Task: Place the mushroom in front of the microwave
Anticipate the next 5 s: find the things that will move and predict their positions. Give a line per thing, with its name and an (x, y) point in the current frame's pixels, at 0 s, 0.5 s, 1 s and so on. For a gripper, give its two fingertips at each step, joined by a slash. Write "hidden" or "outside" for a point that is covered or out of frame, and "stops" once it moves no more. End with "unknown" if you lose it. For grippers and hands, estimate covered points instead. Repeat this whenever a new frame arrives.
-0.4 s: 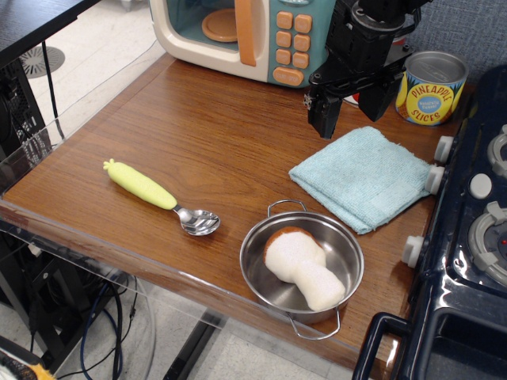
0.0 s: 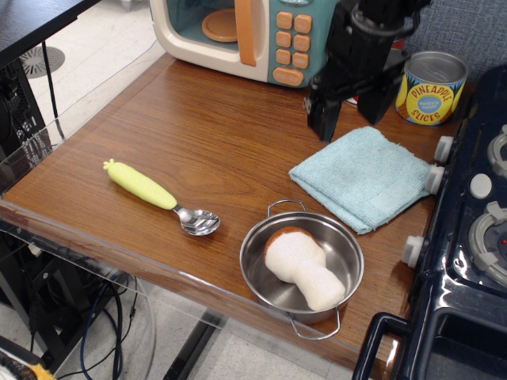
plush mushroom: (302, 266) (302, 266) (302, 266) (298, 256) (292, 241) (286, 225) (271, 150) (258, 103) (267, 98) (266, 109) (263, 115)
black robot gripper: (326, 140)/(374, 122) (308, 196)/(359, 174) (289, 252)/(345, 226) (281, 265)/(329, 241) (278, 251)/(313, 231) (276, 236)/(296, 221) (265, 164)/(283, 151) (256, 117)/(272, 105) (265, 112)/(280, 101) (259, 114)/(286, 95) (258, 122)/(287, 100)

